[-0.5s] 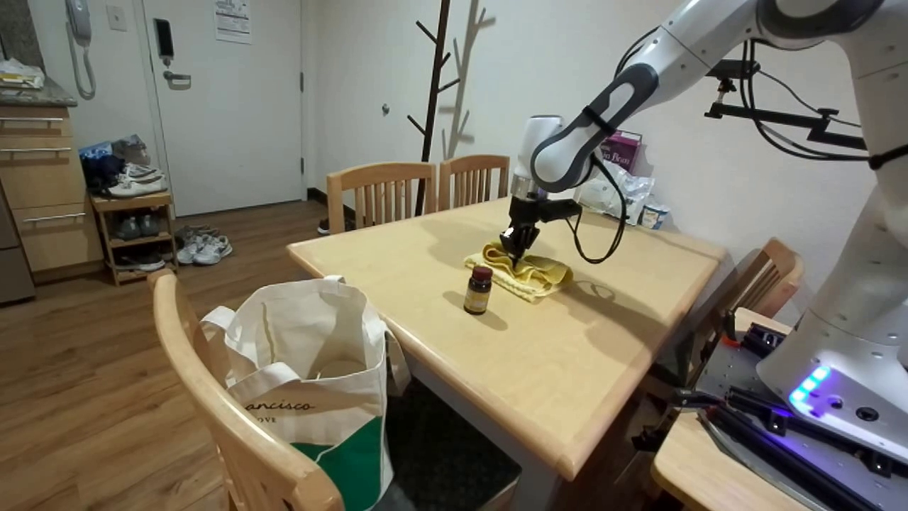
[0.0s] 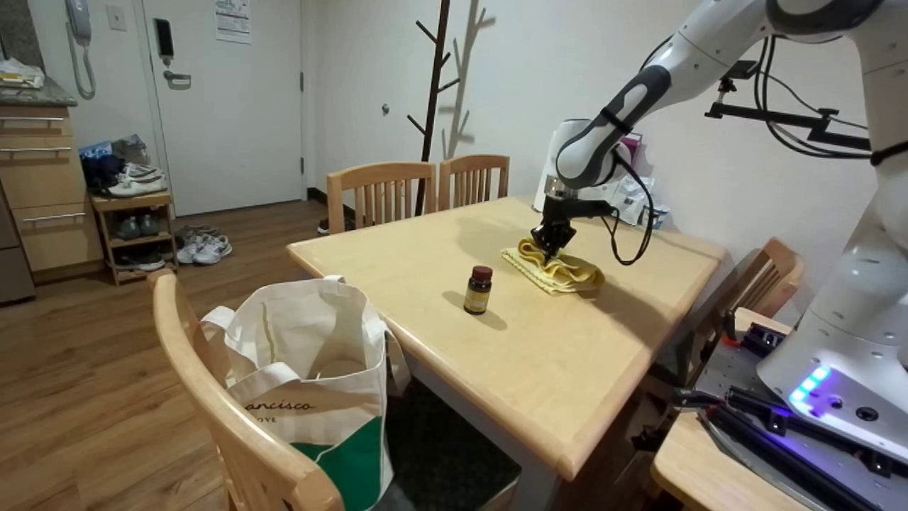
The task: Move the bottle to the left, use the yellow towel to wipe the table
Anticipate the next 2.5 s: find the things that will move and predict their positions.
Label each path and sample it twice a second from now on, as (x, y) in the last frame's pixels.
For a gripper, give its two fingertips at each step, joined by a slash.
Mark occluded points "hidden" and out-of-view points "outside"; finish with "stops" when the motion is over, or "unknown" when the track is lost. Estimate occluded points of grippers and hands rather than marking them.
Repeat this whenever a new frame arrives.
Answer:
yellow towel: (553, 267) (542, 270) (525, 279) stops
gripper: (548, 263)/(546, 263) (549, 264)/(547, 263) (515, 274)/(513, 274) (519, 273)/(512, 278) (533, 234)/(520, 245) (536, 203)/(523, 210)

